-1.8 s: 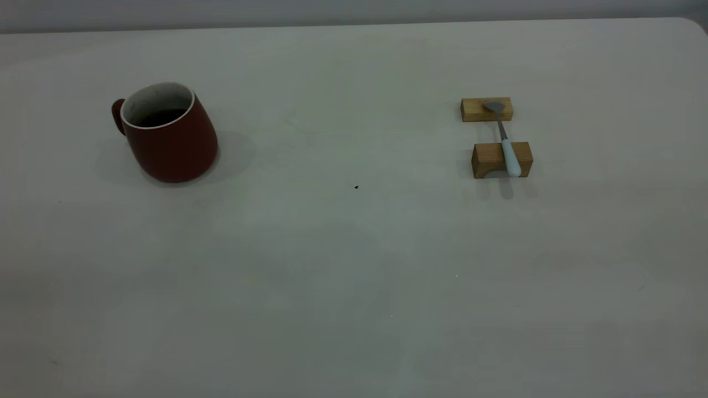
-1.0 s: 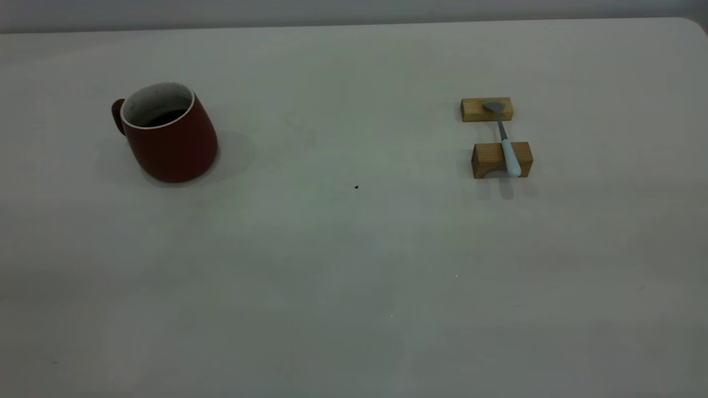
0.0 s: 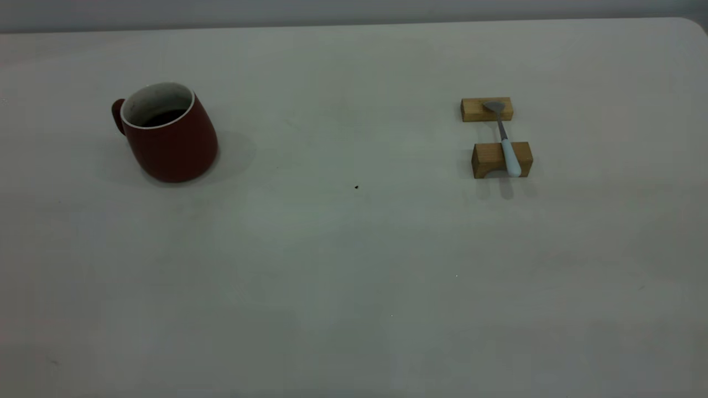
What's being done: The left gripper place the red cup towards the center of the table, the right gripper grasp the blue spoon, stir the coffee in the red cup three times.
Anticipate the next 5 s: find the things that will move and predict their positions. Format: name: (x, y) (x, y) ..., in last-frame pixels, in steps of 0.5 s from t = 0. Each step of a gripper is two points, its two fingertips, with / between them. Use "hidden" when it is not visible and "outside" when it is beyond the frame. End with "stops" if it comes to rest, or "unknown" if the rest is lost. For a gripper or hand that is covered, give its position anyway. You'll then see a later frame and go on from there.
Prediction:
red cup: (168, 132) (168, 132) (168, 132) (168, 132) (168, 132) (169, 130) (175, 125) (215, 127) (274, 137) (312, 143) (313, 143)
robot's left gripper: outside outside outside/(5, 37) (53, 39)/(37, 79) (111, 76)/(92, 112) (133, 89)/(117, 117) (128, 98)/(123, 109) (164, 97)/(159, 108) (233, 105)/(226, 117) (269, 113)/(263, 125) (270, 113)/(263, 126)

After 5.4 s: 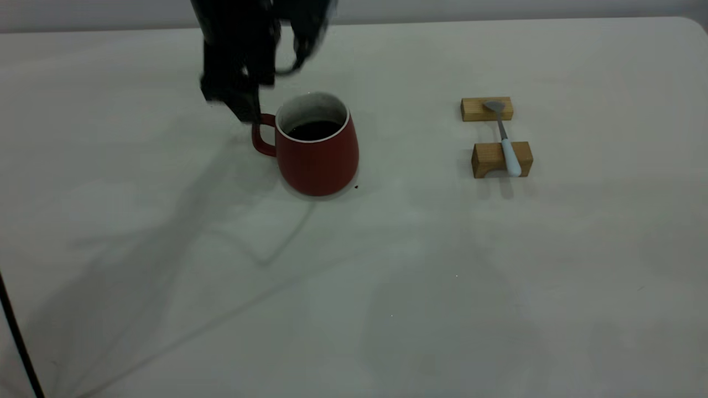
robot's left gripper: (267, 80)/(252, 117) outside outside outside outside outside outside stops
robot's right gripper: outside outside outside outside outside outside outside outside outside outside (664, 75)/outside

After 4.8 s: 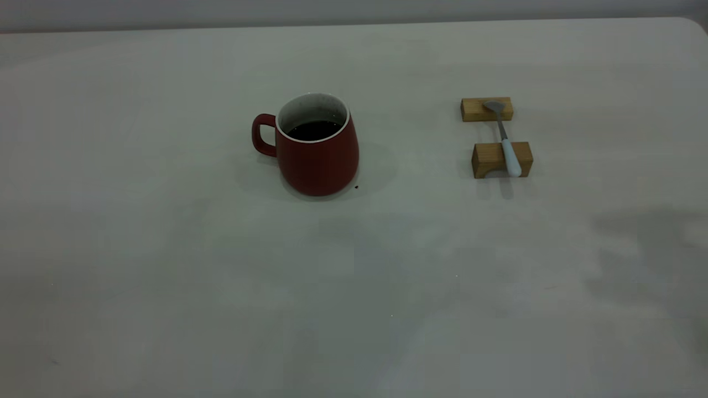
blue-handled spoon: (504, 139) (504, 139) (504, 139) (504, 139) (503, 138) (502, 124) (500, 105) (488, 44) hidden (288, 48) (313, 98)
robot's right gripper: outside (574, 122)/(630, 116) (521, 151)/(568, 144) (512, 164)/(555, 157) (509, 168)/(552, 161) (508, 176)/(548, 171) (523, 166)/(534, 164) (438, 32)/(449, 43) outside outside (291, 49)/(288, 58)

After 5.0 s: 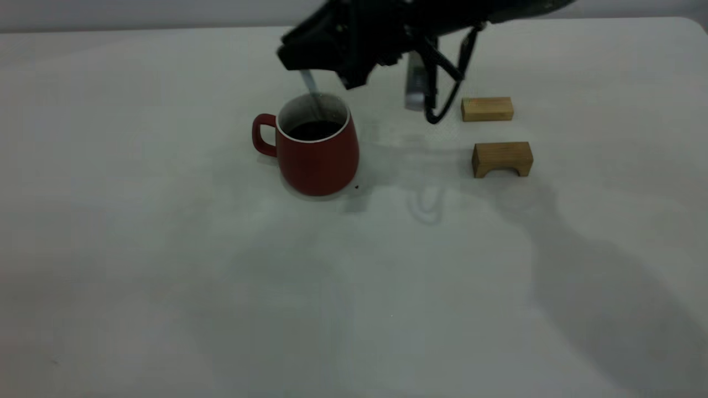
blue-handled spoon: (315, 97) (294, 106) (325, 107) (317, 109) (328, 111) (315, 113) (317, 116) (321, 119) (299, 117) stops
robot's right gripper: (285, 46)/(282, 54) (270, 55)/(267, 62) (304, 64)/(302, 73) (280, 57)/(280, 69) (300, 69)/(299, 78) (279, 66)/(278, 77) (284, 71)/(283, 82) (286, 83)/(286, 95) (280, 73)/(289, 114) outside/(320, 30) outside

